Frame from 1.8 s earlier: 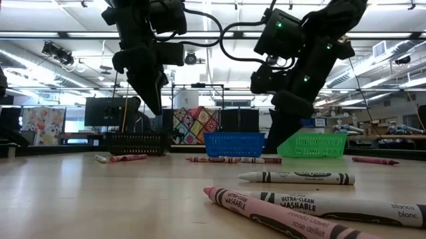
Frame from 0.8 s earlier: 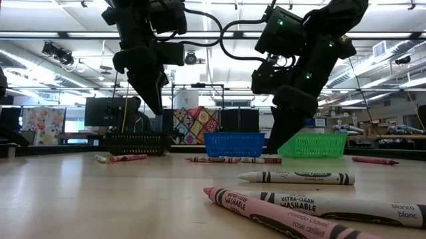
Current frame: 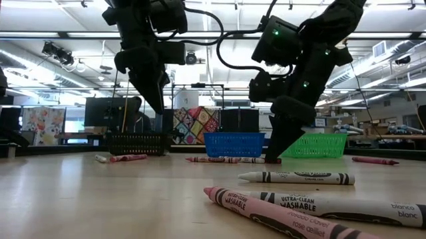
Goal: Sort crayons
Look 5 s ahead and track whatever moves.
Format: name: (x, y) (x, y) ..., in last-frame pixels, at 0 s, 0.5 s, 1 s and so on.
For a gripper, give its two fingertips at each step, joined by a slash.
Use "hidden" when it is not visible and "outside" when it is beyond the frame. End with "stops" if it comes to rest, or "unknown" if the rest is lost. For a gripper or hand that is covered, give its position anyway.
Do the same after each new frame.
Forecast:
dark pink crayon: (259, 160) (257, 160) (259, 160) (263, 159) (267, 158) (265, 154) (254, 133) (246, 117) (242, 119) (239, 128) hidden
robot's right gripper: (269, 162)/(269, 161) (268, 161)/(268, 161) (270, 158)/(270, 158) (279, 161)/(279, 161) (279, 157)/(279, 157) (276, 154)/(276, 154) (260, 122)/(260, 122) (253, 116)/(253, 116) (249, 120)/(249, 120) (248, 130)/(248, 130) (247, 129)/(249, 129)

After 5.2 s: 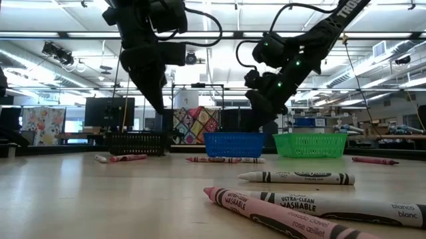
white crayon: (100, 159) (100, 159) (100, 159) (100, 159) (100, 159) (100, 159) (100, 159) (102, 159) (102, 158) (100, 156) (131, 125)
pink crayon: (128, 158) (128, 158) (128, 158) (128, 158) (128, 158) (128, 158) (128, 158) (130, 158) (134, 158) (138, 157) (138, 157)
robot's left gripper: (161, 114)/(160, 113) (123, 120)/(122, 119) (83, 144)/(76, 145) (90, 145)/(80, 145) (105, 145)/(94, 146) (105, 152)/(94, 153) (104, 152)/(93, 153) (102, 160)/(91, 161) (95, 161)/(94, 161) (97, 157)/(96, 157) (124, 127)/(123, 127)
robot's right gripper: (247, 129)/(249, 129) (244, 102)/(246, 102) (256, 86)/(257, 87) (260, 88)/(262, 89) (260, 88)/(262, 89) (261, 89)/(263, 89) (261, 89)/(263, 90) (261, 89)/(263, 90) (261, 88)/(263, 90) (260, 87)/(262, 89) (261, 73)/(261, 77)

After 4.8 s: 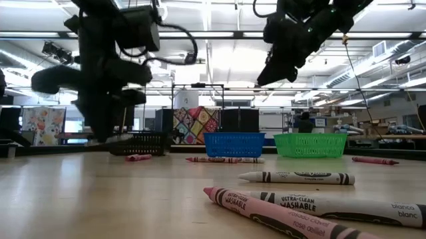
white crayon: (109, 140) (163, 102) (192, 68) (216, 38) (219, 32) (222, 27) (223, 26) (221, 31) (228, 46) (254, 81) (278, 107)
robot's left gripper: (106, 141)/(105, 141) (162, 106)/(161, 106) (206, 63)/(205, 63) (217, 41)/(217, 41) (221, 37)/(221, 36) (222, 33)/(222, 32) (224, 31)/(224, 30) (221, 40)/(221, 39) (221, 40)/(222, 37) (214, 57)/(215, 55) (207, 70)/(207, 69)
robot's right gripper: (259, 80)/(260, 83) (256, 63)/(254, 66) (245, 52)/(244, 55) (235, 36)/(234, 40) (229, 16)/(228, 22) (226, 13)/(226, 18) (225, 10)/(225, 15) (216, 27)/(216, 28) (220, 31)/(220, 32) (250, 78)/(251, 78) (273, 104)/(274, 103)

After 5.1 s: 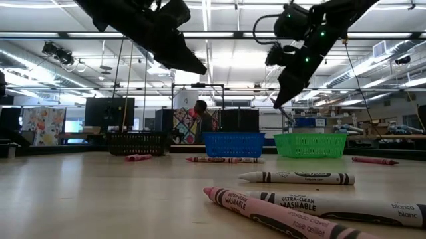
white crayon: (282, 111) (297, 127) hidden hidden hidden hidden hidden hidden hidden hidden hidden
robot's left gripper: (206, 72)/(206, 71) (192, 90)/(192, 89) (191, 90)/(191, 89) (185, 96)/(185, 95) (176, 104)/(175, 103) (176, 104)/(175, 103) (176, 104)/(176, 103) (179, 101)/(179, 100) (178, 102)/(179, 99) (173, 96)/(175, 92) (169, 94)/(171, 88)
robot's right gripper: (276, 106)/(276, 106) (292, 126)/(293, 125) (292, 128)/(293, 127) (290, 124)/(291, 122) (303, 117)/(303, 116) (346, 114)/(345, 116) (403, 104)/(398, 108) (422, 100)/(415, 105) (392, 101)/(387, 104) (409, 100)/(402, 103) outside

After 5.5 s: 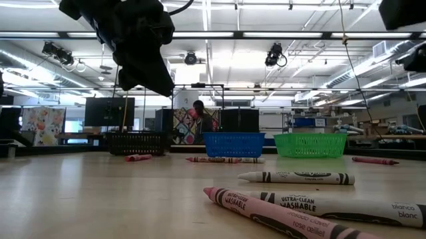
white crayon: hidden hidden hidden hidden hidden (425, 175) (416, 164) (370, 136) (329, 114) hidden hidden
robot's right gripper: outside outside outside outside outside outside outside (371, 133)/(371, 133) (324, 110)/(324, 110) (308, 114)/(308, 114) (308, 135)/(308, 135)

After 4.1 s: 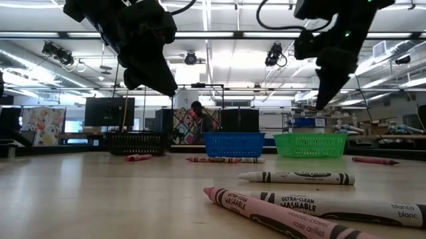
robot's left gripper: (174, 94)/(176, 89) (174, 94)/(175, 89) (172, 96)/(173, 91) (170, 97)/(171, 93) (173, 107)/(174, 104) (182, 131)/(181, 131) (196, 131)/(194, 131) (200, 131)/(200, 131) (213, 130)/(211, 131) (204, 154)/(202, 156) (200, 166)/(198, 169)
robot's right gripper: (318, 109)/(318, 109) (308, 118)/(308, 118) (309, 137)/(309, 137) (309, 140)/(310, 139) (310, 138)/(310, 135) (307, 113)/(307, 111) (306, 97)/(307, 96) stops

